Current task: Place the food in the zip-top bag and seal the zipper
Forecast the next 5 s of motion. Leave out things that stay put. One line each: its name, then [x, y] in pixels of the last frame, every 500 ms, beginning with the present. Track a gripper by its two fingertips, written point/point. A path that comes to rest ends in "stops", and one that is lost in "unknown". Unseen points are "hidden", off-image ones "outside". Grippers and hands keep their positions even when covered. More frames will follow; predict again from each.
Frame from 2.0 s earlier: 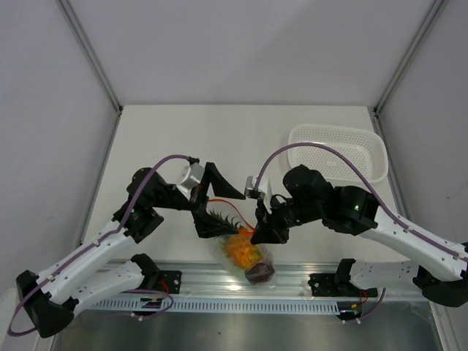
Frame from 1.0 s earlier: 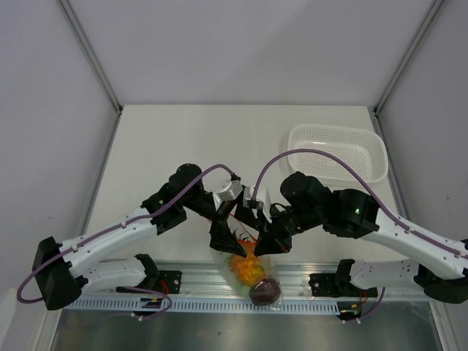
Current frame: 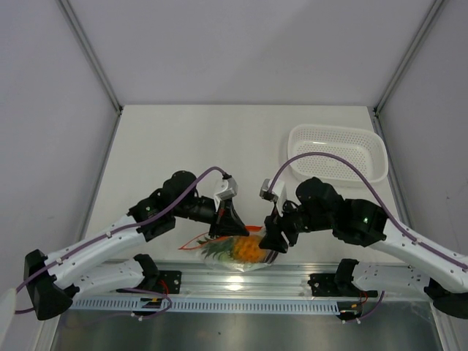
dark purple toy fruit: [265, 252] [266, 251] [266, 249] [266, 246] stops
robot's left gripper: [249, 233]/[249, 233] [249, 235]/[249, 235] [246, 231]/[246, 231] [245, 221]/[244, 239] [244, 199]/[248, 221] [251, 202]/[254, 217] [253, 208]/[254, 215] [255, 214]/[255, 216] [254, 216]/[254, 216] [248, 220]/[248, 220] [248, 222]/[248, 222]
robot's right gripper: [259, 245]/[264, 232] [257, 229]/[257, 228] [257, 233]/[257, 230] [254, 225]/[254, 225] [252, 223]/[252, 223] [250, 225]/[250, 225] [249, 225]/[249, 225] [249, 225]/[249, 225] [251, 220]/[251, 220] [250, 219]/[250, 219] [249, 226]/[250, 222]

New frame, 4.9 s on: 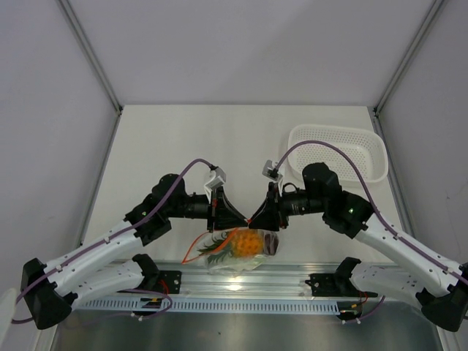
clear zip-top bag with orange zipper: [234, 249] [234, 249] [234, 250] [233, 248] [235, 245] [234, 247] [234, 249] [235, 246] [239, 236] [243, 228] [245, 224]
toy pineapple: [235, 245] [235, 245] [235, 246] [234, 244] [237, 242] [236, 243] [236, 245] [238, 242] [243, 233] [249, 225] [249, 221]
dark purple toy fruit: [266, 243] [266, 244] [266, 245] [266, 246] [266, 239] [267, 241] [267, 244] [267, 244] [267, 234] [267, 226] [265, 227]
white toy cauliflower: [241, 257] [241, 258] [241, 259] [241, 258] [242, 256] [242, 256] [241, 257] [241, 256] [240, 248] [240, 240] [238, 237]
robot's left gripper: [248, 222]/[248, 222] [249, 223]/[249, 223] [249, 223]/[249, 223] [249, 219]/[249, 219] [244, 222]/[244, 222] [245, 225]/[245, 225] [244, 227]/[244, 227] [244, 225]/[244, 226] [240, 217]/[240, 217] [228, 218]/[228, 218] [212, 217]/[212, 217]
robot's right gripper: [249, 225]/[250, 221] [249, 231]/[250, 227] [245, 232]/[245, 232] [247, 223]/[247, 223] [252, 218]/[252, 217] [248, 224]/[249, 216] [245, 228]/[245, 225] [245, 226]/[245, 226] [261, 204]/[261, 204] [275, 197]/[275, 197] [278, 196]/[278, 196]

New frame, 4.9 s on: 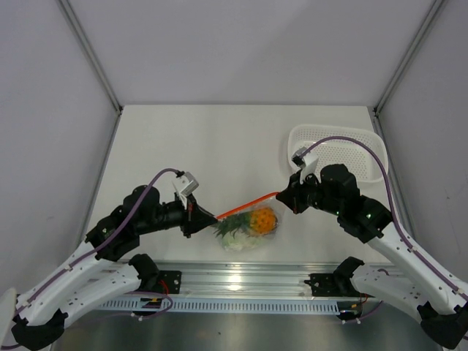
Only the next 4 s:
clear zip-top bag with orange zipper: [246, 224] [241, 223] [237, 214] [229, 197] [229, 181] [228, 173] stops
toy pineapple: [251, 222] [245, 220] [241, 211] [232, 192] [232, 172] [229, 163] stops
dark purple toy fruit: [266, 226] [263, 228] [262, 223] [257, 212] [253, 194] [249, 186] stops
white toy cauliflower: [239, 237] [236, 237] [236, 230] [232, 219] [226, 195] [222, 185] stops
robot's left gripper: [216, 218]/[216, 218] [200, 215]/[200, 215] [187, 210]/[206, 218] [166, 201]/[187, 207] [173, 215]/[190, 222] [179, 214]/[196, 221] [186, 212]/[203, 218] [212, 207]/[229, 210] unknown
robot's right gripper: [277, 195]/[277, 195] [276, 196]/[276, 196] [268, 192]/[268, 192] [251, 159]/[251, 159] [251, 151]/[251, 151] [248, 155]/[260, 156] [257, 135]/[281, 136] [291, 189]/[316, 192] unknown

